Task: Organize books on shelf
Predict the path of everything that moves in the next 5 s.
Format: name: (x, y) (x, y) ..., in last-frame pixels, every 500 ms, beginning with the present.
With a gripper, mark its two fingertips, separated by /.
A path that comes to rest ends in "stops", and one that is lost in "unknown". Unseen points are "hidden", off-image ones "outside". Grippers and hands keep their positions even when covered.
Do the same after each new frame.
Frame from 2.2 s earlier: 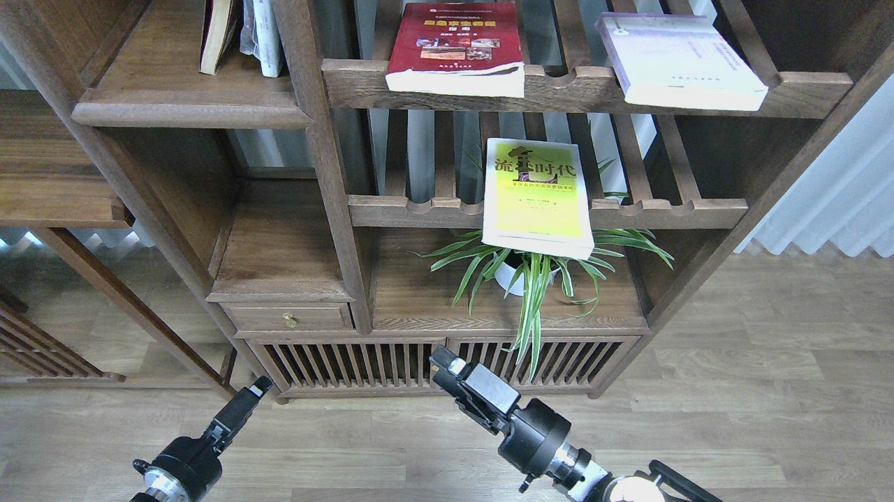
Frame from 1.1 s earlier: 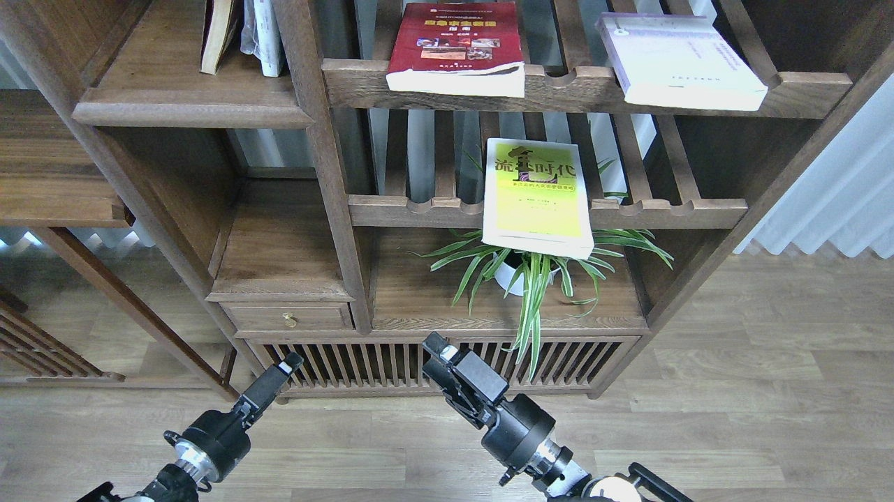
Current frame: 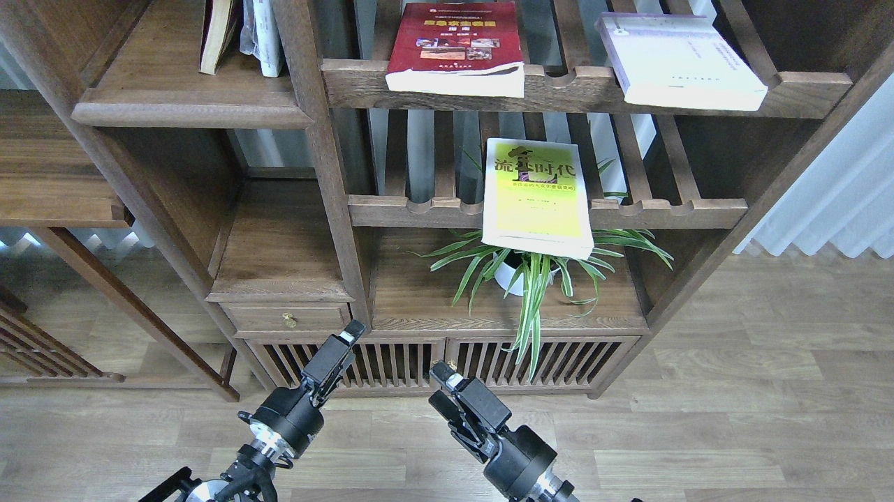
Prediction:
yellow book: (536, 197) (536, 197) (536, 197) (536, 197) (536, 197) (536, 197) (536, 195) (536, 192) (514, 189) (481, 218) (448, 275)
robot's left gripper: (344, 322)/(392, 357) (334, 326)/(383, 360) (323, 327)/(372, 360) (310, 327)/(360, 358) (299, 327)/(350, 357) (294, 325)/(346, 354) (291, 323)/(343, 352) (285, 321)/(337, 350) (276, 318)/(328, 346) (272, 321)/(324, 349) (253, 326)/(304, 355)
robot's right gripper: (460, 355)/(412, 397) (473, 363)/(425, 402) (532, 316)/(480, 338) (520, 260)/(467, 283) (540, 252)/(490, 273) (567, 228)/(516, 243) (558, 216)/(520, 227) (551, 220)/(541, 223) (531, 204)/(528, 204) (494, 233)/(492, 234) (471, 299)/(469, 300)

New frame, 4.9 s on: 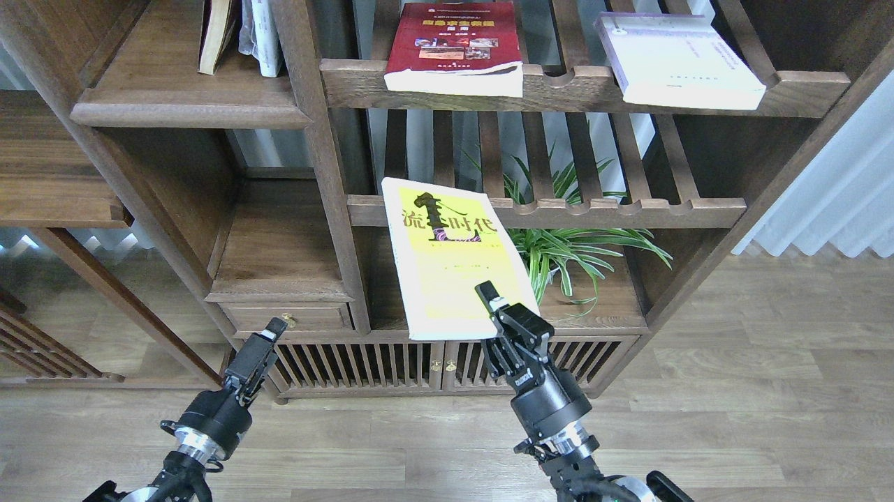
yellow book: (457, 261) (411, 339) (401, 364) (388, 382) (377, 404) (382, 407) (377, 400) (267, 395) (166, 322) (77, 184) (42, 69)
robot's left gripper: (255, 325)/(307, 354) (279, 339)/(323, 377) (296, 321)/(340, 361) (331, 354)/(370, 398) (351, 370)/(377, 400) (379, 380)/(381, 382) (351, 385)/(352, 386) (240, 399)/(241, 400) (106, 284)/(107, 285) outside outside
robot's right gripper: (476, 291)/(473, 292) (435, 360)/(432, 362) (429, 376)/(427, 378) (411, 398)/(409, 400) (400, 413)/(398, 415) (397, 427)/(394, 430) (443, 392)/(401, 439) (478, 366)/(434, 404) stops

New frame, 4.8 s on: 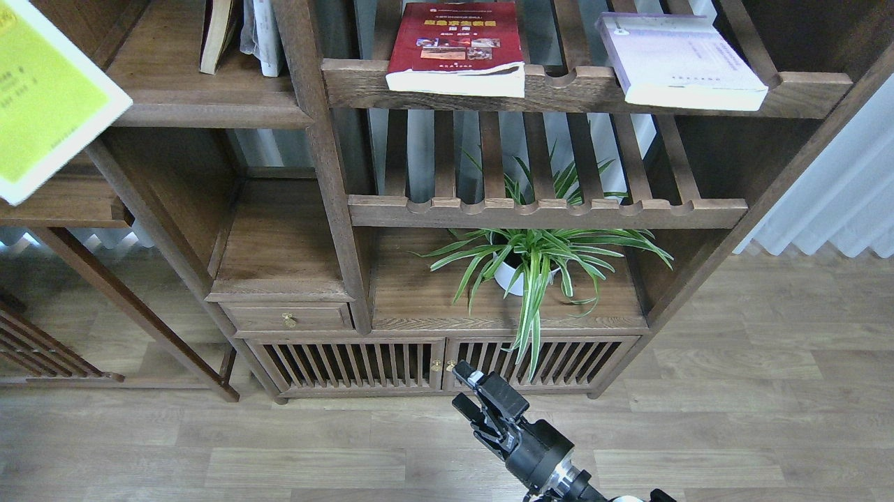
yellow book: (17, 92) (94, 23) (154, 0) (169, 0) (184, 0) (194, 2) (174, 17) (164, 16) stops
robot's left gripper: outside outside outside outside outside outside outside outside (88, 82)/(167, 120) (149, 255)/(209, 287) (131, 271)/(194, 302)
robot's right gripper: (478, 361)/(435, 400) (476, 363)/(433, 402) (476, 363)/(433, 402) (476, 363)/(433, 402) (474, 362)/(431, 401) (474, 362)/(431, 401) (474, 357)/(431, 397) (477, 345)/(433, 384) (482, 306)/(436, 343) (486, 267)/(433, 306) (496, 213)/(438, 250)

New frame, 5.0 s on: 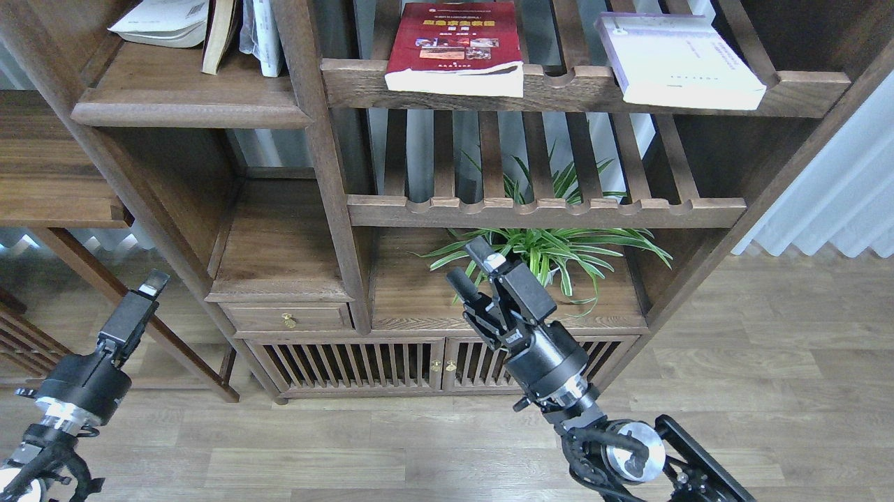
pale lavender book: (680, 61) (680, 61) (680, 61) (680, 61) (680, 61) (691, 46) (726, 45) (764, 51) (796, 106) (730, 227) (612, 258)
robot's left gripper: (133, 270)/(196, 302) (119, 267)/(184, 297) (110, 252)/(177, 282) (108, 242)/(176, 272) (101, 233)/(170, 263) (98, 229)/(168, 259) (92, 228)/(163, 258) (87, 242)/(157, 270) (108, 261)/(173, 288) (139, 268)/(200, 297) (185, 289)/(241, 314)
robot's right gripper: (491, 222)/(433, 259) (601, 125)/(534, 149) (666, 108)/(595, 130) (709, 88)/(638, 111) (710, 68)/(639, 92) (702, 43)/(682, 48) (712, 50)/(708, 50) (753, 43)/(748, 43) (804, 183)/(799, 183) (704, 277)/(700, 277) (594, 285)/(591, 286)

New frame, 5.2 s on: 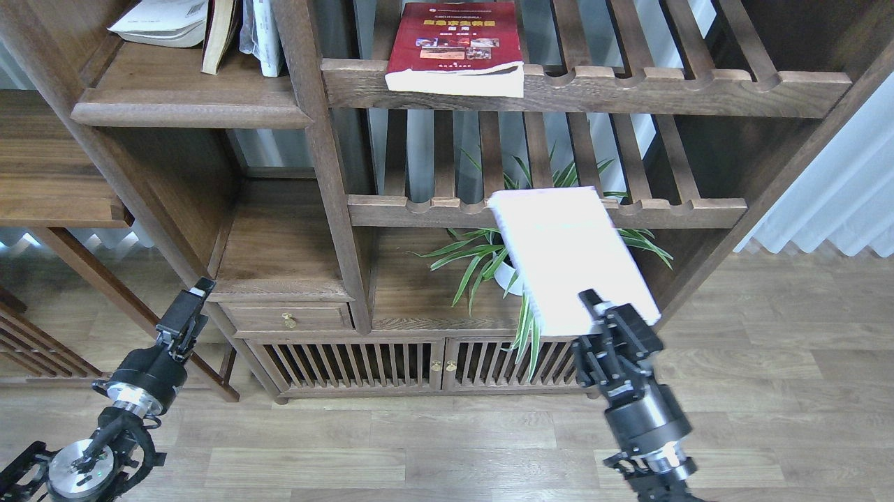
pale lavender book: (571, 261) (468, 280) (457, 290) (422, 301) (420, 310) (416, 315) (407, 324) (401, 332) (395, 340) (397, 332) (391, 333)
robot's left gripper: (186, 285)/(243, 310) (237, 248)/(293, 278) (208, 265)/(270, 294) (251, 286)/(309, 318) (279, 279)/(336, 310) (335, 287)/(389, 323) (361, 284)/(410, 323) (346, 295)/(390, 339) (348, 277)/(394, 325) (335, 307)/(377, 356) (343, 306)/(382, 351)
robot's right gripper: (555, 290)/(551, 291) (477, 310)/(473, 312) (468, 318)/(464, 321) (439, 329)/(435, 332) (436, 336)/(433, 338) (430, 342)/(426, 345) (421, 349)/(417, 352) (395, 360)/(392, 363) (395, 369)/(392, 372) (401, 354)/(398, 358) (391, 365)/(388, 369)

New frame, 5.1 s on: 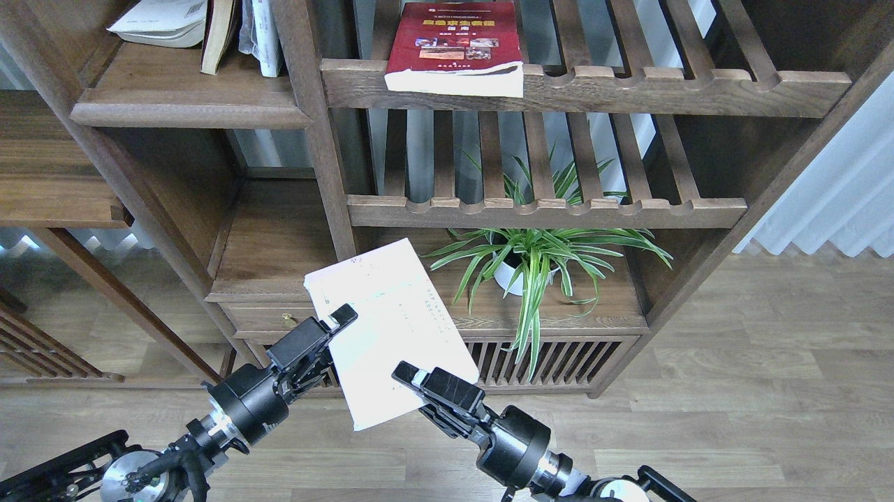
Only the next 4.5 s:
pale lavender book: (390, 333) (382, 352) (378, 354) (351, 335) (283, 334) (209, 308) (165, 264) (136, 220) (113, 126) (133, 23)
robot's left gripper: (347, 308)/(383, 350) (375, 341)/(377, 344) (368, 341)/(369, 343) (342, 327)/(343, 328) (280, 329)/(281, 330) (179, 315)/(180, 317) (189, 277)/(190, 278) (138, 227)/(138, 227) (88, 114)/(88, 114) outside
robot's right gripper: (387, 370)/(384, 374) (379, 375)/(376, 379) (386, 364)/(380, 372) (426, 338)/(396, 373) (475, 315)/(434, 362) (470, 315)/(429, 363) (464, 314)/(422, 361) stops

